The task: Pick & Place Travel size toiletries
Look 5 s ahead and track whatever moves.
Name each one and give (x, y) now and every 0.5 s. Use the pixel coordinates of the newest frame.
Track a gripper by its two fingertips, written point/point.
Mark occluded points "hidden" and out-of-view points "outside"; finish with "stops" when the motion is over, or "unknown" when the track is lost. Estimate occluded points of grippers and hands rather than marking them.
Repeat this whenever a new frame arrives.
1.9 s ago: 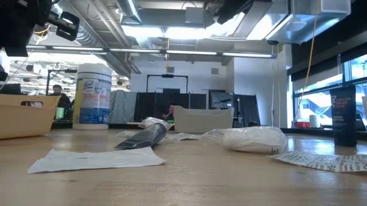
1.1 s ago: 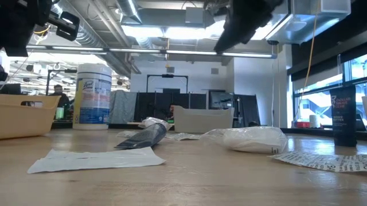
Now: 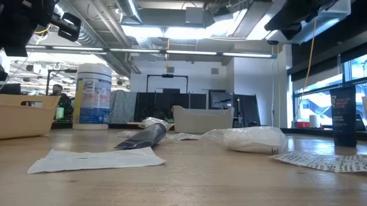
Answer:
robot's left gripper: outside outside outside outside outside (160, 18)/(161, 12) (155, 69)/(158, 66) (145, 97)/(151, 92) (142, 115)/(147, 110) (136, 124)/(142, 118) (124, 130)/(131, 125)
robot's right gripper: (265, 28)/(265, 29) (278, 19)/(277, 20) (276, 22)/(275, 23) (276, 22)/(275, 23) (277, 21)/(274, 24) stops

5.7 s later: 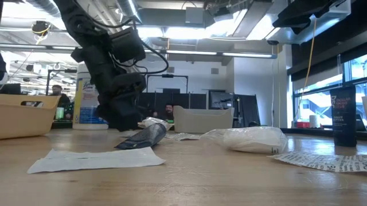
white printed paper packet: (148, 135) (148, 135) (148, 135) (150, 135) (150, 132) (137, 122) (124, 111) (102, 101) (48, 90) (25, 83) (28, 77)
robot's left gripper: (126, 139)/(133, 135) (127, 139)/(133, 134) (127, 139)/(132, 135) (128, 138)/(130, 137) (129, 138)/(130, 137) (126, 137)/(126, 137) (113, 111)/(113, 111) (93, 87)/(93, 87) (40, 67)/(40, 67) (5, 58)/(5, 58) (19, 61)/(19, 61)

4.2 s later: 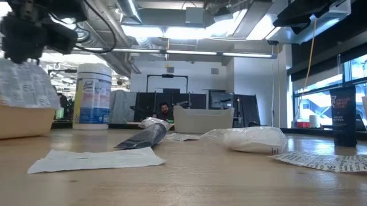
white printed paper packet: (26, 85) (24, 81) (29, 65) (18, 68) hidden hidden hidden (1, 96) hidden hidden hidden
robot's left gripper: (16, 63)/(16, 63) (12, 60)/(12, 60) (22, 45)/(22, 45) (9, 48)/(9, 48) outside outside outside outside outside outside (7, 75)/(8, 72)

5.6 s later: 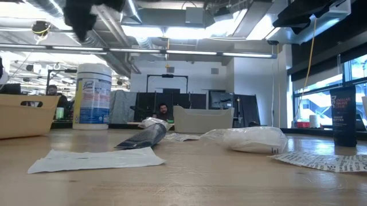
robot's left gripper: (84, 41)/(85, 31) (148, 7)/outside outside outside outside outside outside (157, 26)/(152, 17) (144, 37)/(140, 31) (130, 26)/(123, 18) (152, 1)/outside

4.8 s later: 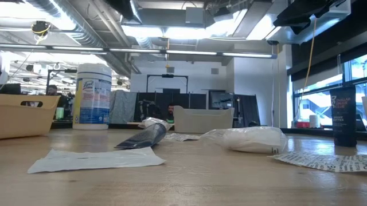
robot's left gripper: (132, 19)/(125, 12) outside (185, 0)/outside (138, 9)/(135, 5) (102, 13)/(98, 9) (96, 12)/(92, 8) stops
robot's right gripper: (277, 19)/(274, 25) (276, 16)/(272, 23) (260, 2)/(259, 10) (257, 5)/(256, 12) (257, 27)/(257, 32) (288, 29)/(288, 31) (315, 41)/(316, 42) (328, 52)/(329, 53) (322, 52)/(329, 55) (329, 64)/(334, 65) (343, 80)/(349, 80)

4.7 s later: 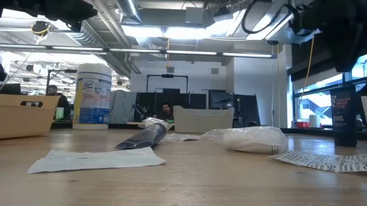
black shave butter tube: (344, 116) (344, 116) (344, 116) (344, 116) (344, 116) (344, 116) (343, 116) (339, 110) (335, 100) hidden hidden
robot's right gripper: (341, 73)/(347, 73) (342, 80)/(347, 80) (334, 80)/(340, 80) (339, 86)/(345, 86) (353, 101)/(358, 100) (344, 93)/(349, 92) (346, 93)/(349, 92) (348, 92)/(349, 92) (333, 55)/(333, 55) outside outside

